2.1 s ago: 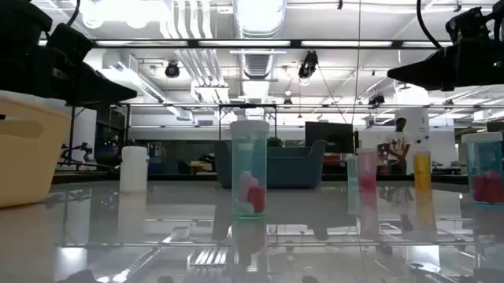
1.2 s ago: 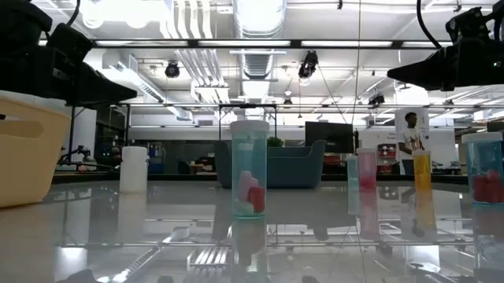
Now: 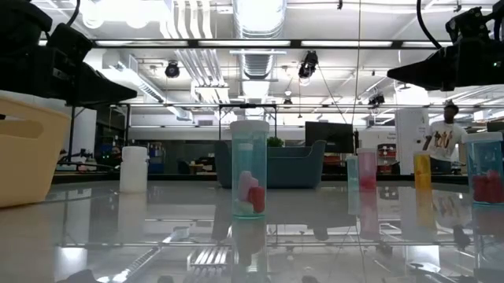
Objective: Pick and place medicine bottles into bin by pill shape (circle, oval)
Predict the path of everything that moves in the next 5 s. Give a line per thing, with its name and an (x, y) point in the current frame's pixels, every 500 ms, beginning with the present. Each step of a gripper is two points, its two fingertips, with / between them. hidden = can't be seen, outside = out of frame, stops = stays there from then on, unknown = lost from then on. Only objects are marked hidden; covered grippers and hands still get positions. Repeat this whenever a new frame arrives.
robot's left gripper: (132, 103)/(132, 103) (132, 103)/(132, 103) (132, 103)/(132, 103) (132, 103)/(132, 103) (134, 94)/(134, 94) (137, 50)/(137, 50) (123, 3)/(122, 3) (122, 3)/(122, 2) (125, 8)/(125, 7) (122, 1)/(121, 1) (122, 2)/(122, 2)
robot's right gripper: (386, 91)/(386, 91) (386, 91)/(386, 91) (386, 91)/(386, 91) (386, 88)/(386, 93) (386, 87)/(386, 93) (384, 79)/(384, 84) (382, 45)/(381, 51) (365, 28)/(365, 33) (330, 31)/(331, 34) (289, 40)/(290, 42) (256, 54)/(258, 55)

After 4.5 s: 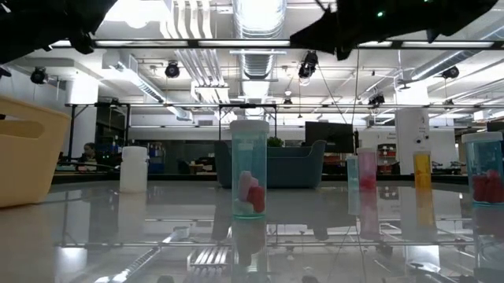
small clear pill vial: (245, 167) (245, 167) (245, 167) (245, 167) (245, 167) (245, 167) (245, 167) (245, 167) (248, 139) (255, 91) (264, 93)
robot's right gripper: (287, 42)/(288, 44) (255, 56)/(257, 58) (250, 79)/(250, 79) (246, 104)/(246, 107) (246, 137)/(246, 140) (238, 149)/(238, 150) (239, 151)/(239, 151) (240, 151)/(239, 151) (240, 124)/(239, 126) (258, 59)/(259, 65) (263, 81)/(265, 84)

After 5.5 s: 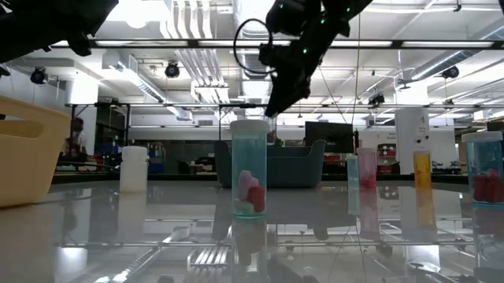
small clear pill vial: (270, 129) (268, 151) (268, 162) (270, 166) hidden hidden hidden hidden hidden hidden hidden
robot's left gripper: (122, 5)/(122, 4) (122, 5)/(122, 4) (122, 5)/(122, 4) (122, 4)/(122, 4) (122, 4)/(122, 4) (122, 4)/(122, 3) (131, 3)/(130, 2) outside outside (191, 58)/(192, 57) (146, 104)/(147, 104)
robot's right gripper: (266, 117)/(268, 118) (260, 145)/(263, 145) (258, 149)/(262, 148) (256, 144)/(263, 143) (258, 126)/(264, 127) (267, 97)/(270, 101) (294, 69)/(292, 76) (327, 38)/(321, 46) (354, 22)/(346, 31) (357, 25)/(348, 34) (357, 26)/(348, 35)

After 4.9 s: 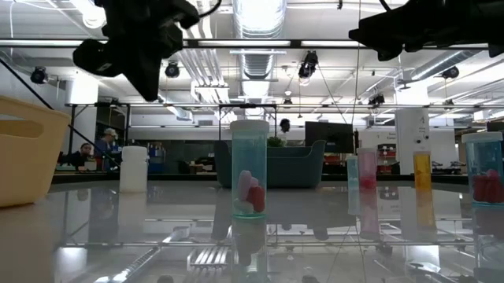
white medicine bottle: (134, 169) (134, 169) (134, 169) (134, 169) (134, 168) (123, 149) (62, 72) (13, 11) hidden hidden hidden
robot's left gripper: (151, 98)/(151, 98) (139, 123)/(145, 122) (122, 137)/(146, 136) (123, 146)/(146, 147) (129, 152)/(144, 152) (137, 136)/(149, 135) (138, 53)/(148, 44) outside outside outside outside

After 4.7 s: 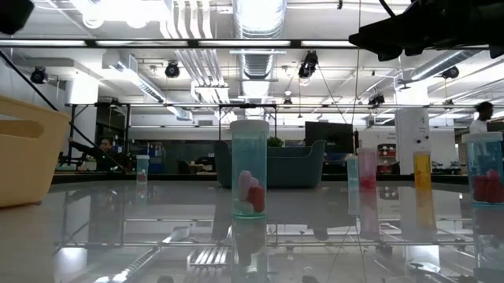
robot's left gripper: outside outside outside outside outside (40, 56)/(46, 39) (160, 19)/(158, 13) (191, 31)/(189, 30) (180, 35)/(181, 32) stops
robot's right gripper: (357, 33)/(348, 39) (357, 33)/(348, 39) (357, 33)/(348, 40) (357, 33)/(348, 40) (357, 33)/(348, 39) (355, 35)/(347, 45) (354, 35)/(348, 52) (351, 29)/(348, 49) (348, 53)/(351, 70) (364, 88)/(376, 97) (361, 111)/(375, 117)

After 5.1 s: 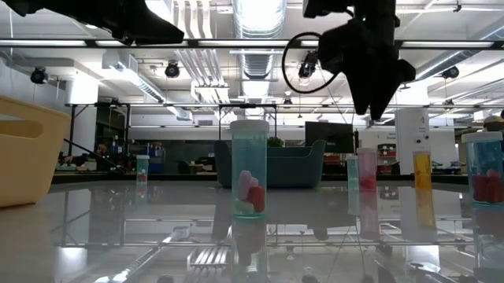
pink pill bottle: (367, 170) (367, 170) (367, 170) (367, 170) (367, 170) (354, 130) (323, 99) (291, 101) (263, 112) (257, 128) (251, 144)
robot's right gripper: (361, 117)/(374, 122) (360, 136)/(372, 138) (357, 154)/(369, 154) (359, 162)/(368, 161) (361, 161)/(366, 161) (355, 120)/(360, 121) (318, 86)/(324, 90) (295, 93)/(301, 97) (258, 107)/(263, 110) (252, 135)/(256, 136) (244, 151)/(248, 151)

